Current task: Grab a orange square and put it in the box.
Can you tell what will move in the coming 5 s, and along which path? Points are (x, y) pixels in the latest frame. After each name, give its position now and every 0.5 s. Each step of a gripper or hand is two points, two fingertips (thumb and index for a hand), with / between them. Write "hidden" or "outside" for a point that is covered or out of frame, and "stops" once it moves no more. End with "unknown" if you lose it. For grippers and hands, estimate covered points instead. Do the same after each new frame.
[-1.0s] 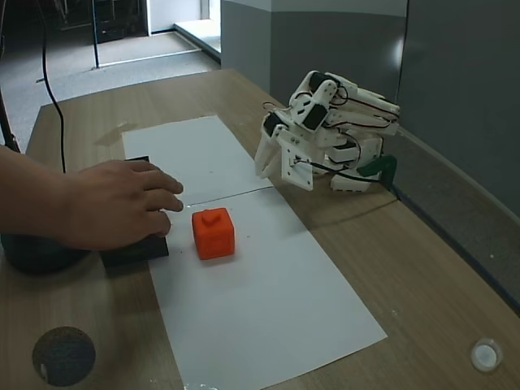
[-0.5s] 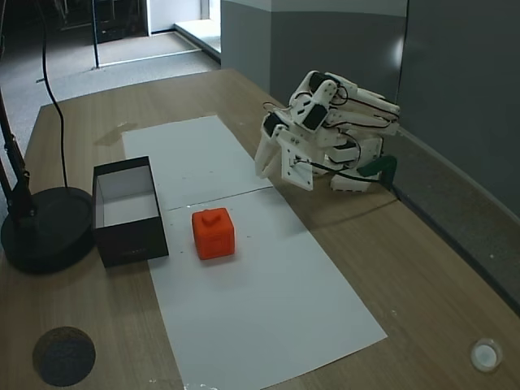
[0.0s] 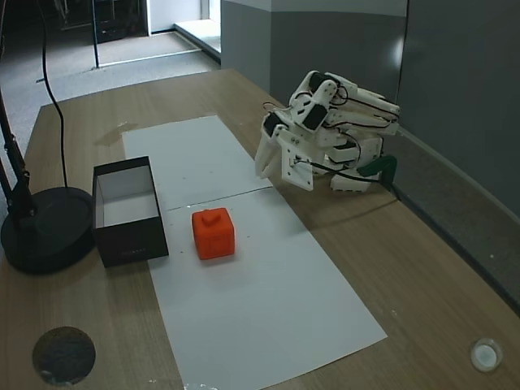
orange cube: (214, 233) (214, 233) (214, 233) (214, 233) (214, 233) (217, 232) (153, 146) (122, 143) (128, 178) (136, 201) (138, 212)
white robot gripper: (258, 174)/(263, 177) (227, 119)/(248, 143) (215, 158)/(242, 168) (202, 197)/(236, 193) (189, 236)/(231, 219) (200, 232)/(229, 217) (139, 137)/(171, 141) (111, 129)/(138, 140) (113, 154)/(143, 158) (126, 123)/(160, 128) (184, 70)/(204, 79)
human hand: outside outside outside outside outside (50, 32)/(57, 39) (55, 20)/(59, 24) (56, 32)/(60, 35) (59, 32)/(63, 38) (40, 42)/(43, 49) (33, 58)/(37, 65)

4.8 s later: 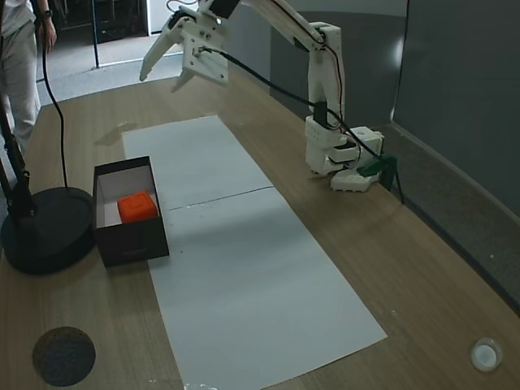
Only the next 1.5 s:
white robot gripper: (141, 80)/(172, 91) (249, 55)/(252, 61) (250, 110)/(255, 115) (252, 165)/(258, 169)
human hand: (43, 46)/(47, 53) (19, 75)/(23, 85) outside outside

